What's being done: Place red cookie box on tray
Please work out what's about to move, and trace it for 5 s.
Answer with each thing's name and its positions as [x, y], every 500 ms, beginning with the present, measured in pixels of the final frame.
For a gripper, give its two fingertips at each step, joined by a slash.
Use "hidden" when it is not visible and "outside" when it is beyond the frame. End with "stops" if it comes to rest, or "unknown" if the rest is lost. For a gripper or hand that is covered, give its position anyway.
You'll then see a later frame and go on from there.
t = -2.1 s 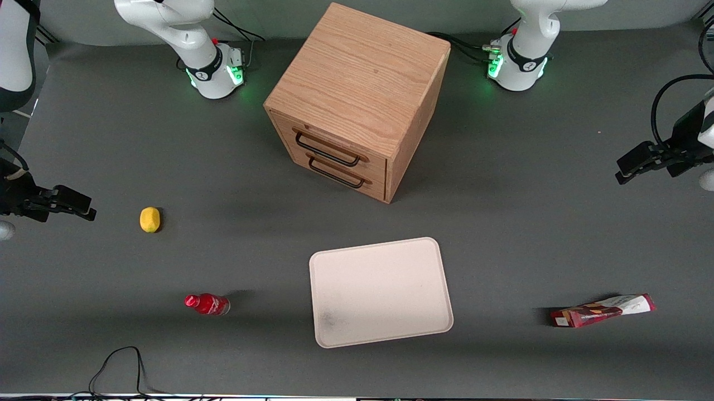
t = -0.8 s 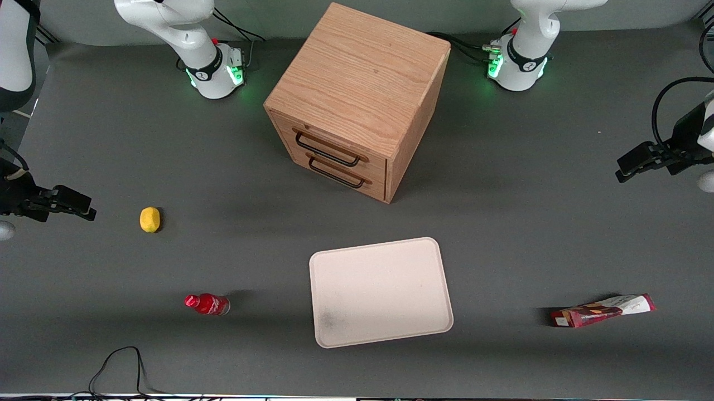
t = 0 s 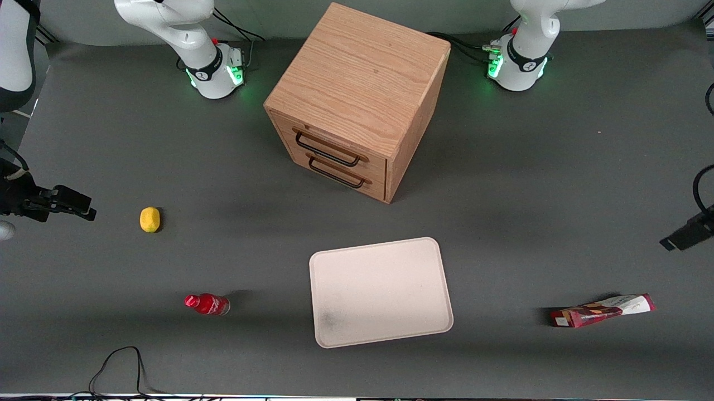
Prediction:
red cookie box: [604, 311] [604, 311] [604, 311] [604, 311] [604, 311] [604, 311] [604, 311] [604, 311] [604, 313] [608, 315] [636, 295]
gripper: [664, 248]/[697, 224] [685, 281]/[697, 243] [703, 301]/[691, 255] [713, 306]/[691, 259] [665, 319]/[650, 277] [627, 325]/[616, 288] [612, 331]/[602, 296] [609, 330]/[600, 296] [607, 327]/[601, 305] [606, 318]/[606, 316] [635, 310]/[635, 308]

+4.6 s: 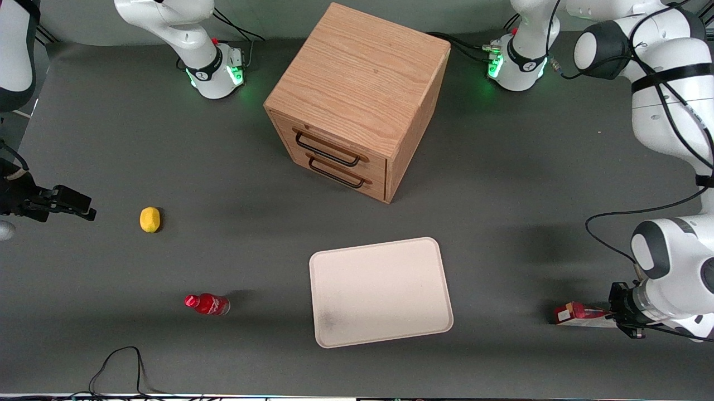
red cookie box: [609, 315] [642, 290] [674, 265] [682, 249] [664, 246] [591, 244] [510, 239] [460, 232] [453, 251] [442, 271] [437, 280]
gripper: [609, 317]/[608, 315] [642, 306]/[642, 305] [690, 269]/[689, 267] [694, 251]/[694, 249] [674, 247]/[675, 246] [588, 253]/[590, 252] [501, 239]/[502, 238] [449, 228]/[451, 227] [449, 252]/[451, 252] [436, 270]/[438, 270] [432, 281]/[433, 280]

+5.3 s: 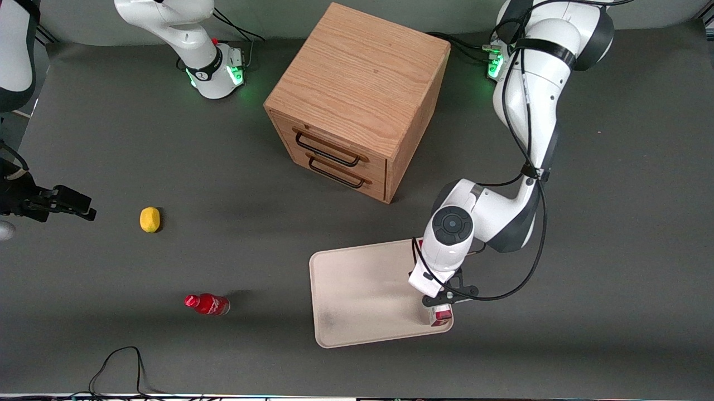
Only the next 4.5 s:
gripper: [430, 282]/[431, 282] [430, 284]/[439, 282] [419, 287]/[450, 278] [441, 281]/[475, 267] [497, 248]/[540, 234] [586, 210]/[639, 209] [617, 190]/[674, 193] [618, 180]/[671, 178] [617, 163]/[668, 162] [615, 157]/[666, 156]

